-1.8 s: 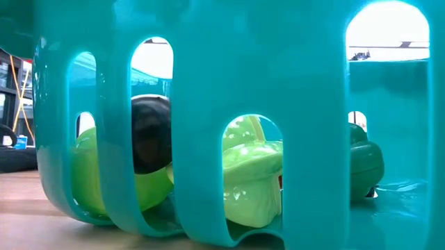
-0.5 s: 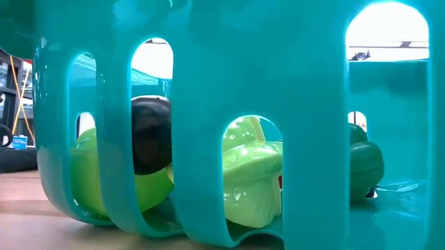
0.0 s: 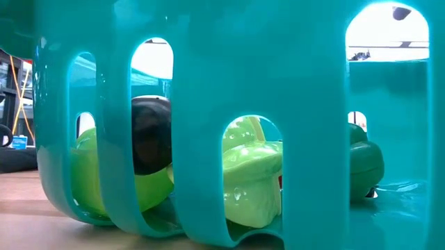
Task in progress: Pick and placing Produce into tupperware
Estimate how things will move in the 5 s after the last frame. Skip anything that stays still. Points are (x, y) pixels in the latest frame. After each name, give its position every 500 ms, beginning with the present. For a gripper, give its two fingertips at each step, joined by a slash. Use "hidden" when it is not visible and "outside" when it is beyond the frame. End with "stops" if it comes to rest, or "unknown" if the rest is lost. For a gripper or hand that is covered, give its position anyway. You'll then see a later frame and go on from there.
black robot gripper: outside outside (349, 32)/(345, 40) (348, 38)/(341, 46) (334, 53)/(330, 61) (335, 49)/(331, 57) (343, 38)/(344, 41) (351, 28)/(357, 25) (352, 27)/(360, 23) (344, 40)/(349, 42) (336, 53)/(338, 61)

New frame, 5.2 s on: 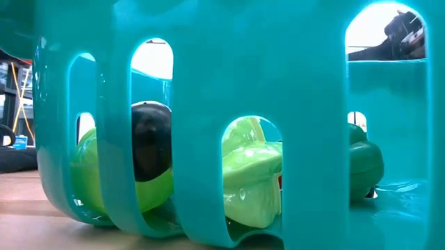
black robot gripper: (332, 58)/(334, 68) (333, 57)/(334, 68) (334, 56)/(335, 67) (341, 62)/(344, 74) stops

